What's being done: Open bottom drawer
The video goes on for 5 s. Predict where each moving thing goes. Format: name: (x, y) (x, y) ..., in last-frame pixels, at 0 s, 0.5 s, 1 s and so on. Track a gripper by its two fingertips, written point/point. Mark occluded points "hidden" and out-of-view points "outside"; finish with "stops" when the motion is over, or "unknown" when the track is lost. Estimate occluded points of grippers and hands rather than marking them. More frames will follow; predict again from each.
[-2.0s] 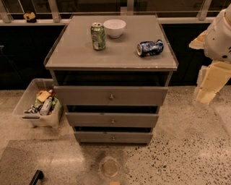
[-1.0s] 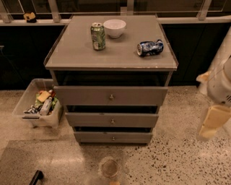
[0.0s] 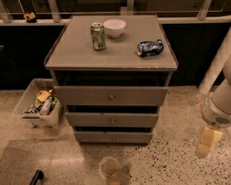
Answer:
robot gripper: (197, 106)/(200, 157) (193, 118)/(200, 168) (180, 142)/(194, 184) (167, 156)/(178, 184) (163, 158)/(171, 184) (162, 158)/(167, 184) (161, 160)/(166, 184) (162, 179)/(165, 184) (163, 184)/(165, 184) (157, 184)/(159, 184) (151, 184)/(152, 184)

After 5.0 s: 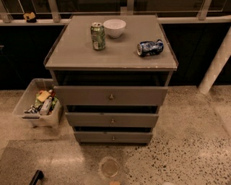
robot gripper: (151, 184)/(152, 184) (147, 183)/(146, 184) (136, 178)/(132, 184) (128, 167)/(123, 184) (129, 160)/(122, 184) (131, 149)/(122, 179) (132, 140)/(123, 169) (133, 137)/(126, 166) (134, 130)/(128, 158) (134, 129)/(128, 156) (134, 128)/(128, 154)

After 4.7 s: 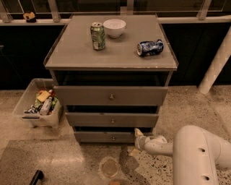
robot gripper: (135, 128)/(129, 155) (134, 128)/(128, 153) (130, 129)/(123, 154) (128, 129)/(120, 154) (129, 129)/(122, 150) (130, 129)/(123, 147) (131, 129)/(124, 147) (131, 129)/(125, 147) (131, 130)/(126, 141) stops

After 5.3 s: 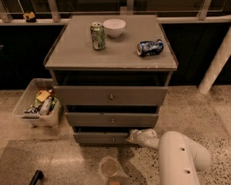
gray wooden drawer: (113, 135) (113, 136) (113, 137) (113, 137) (113, 137) (113, 138) (113, 138) (113, 139) stops
robot gripper: (130, 131)/(126, 140) (130, 132)/(126, 141) (130, 134)/(127, 143) (130, 134)/(127, 143) (130, 134)/(126, 144) (130, 135)/(127, 145) (130, 136)/(127, 146) (130, 137)/(126, 147) (131, 138)/(127, 148) stops

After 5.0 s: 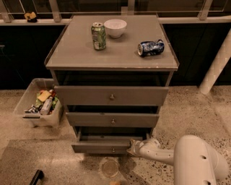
gray wooden drawer: (113, 141) (113, 141) (113, 142) (113, 142) (113, 143) (113, 143) (113, 144) stops
robot gripper: (131, 140)/(127, 150) (131, 142)/(127, 152) (131, 143)/(127, 153) (131, 144)/(127, 154) (131, 146)/(127, 156) (131, 146)/(128, 156) (131, 147)/(128, 157) (131, 147)/(128, 158) (131, 148)/(128, 159) stops

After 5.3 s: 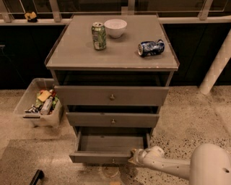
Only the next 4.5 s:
gray wooden drawer: (113, 146) (113, 146) (113, 146) (113, 147) (113, 148) (113, 148) (113, 149) stops
robot gripper: (131, 150)/(128, 160) (132, 151)/(128, 161) (132, 152)/(129, 162) (131, 153)/(128, 164) (132, 154)/(128, 165) (132, 156)/(128, 166) (132, 157)/(129, 168) (132, 158)/(129, 169) (133, 160)/(129, 172) (133, 160)/(129, 172)

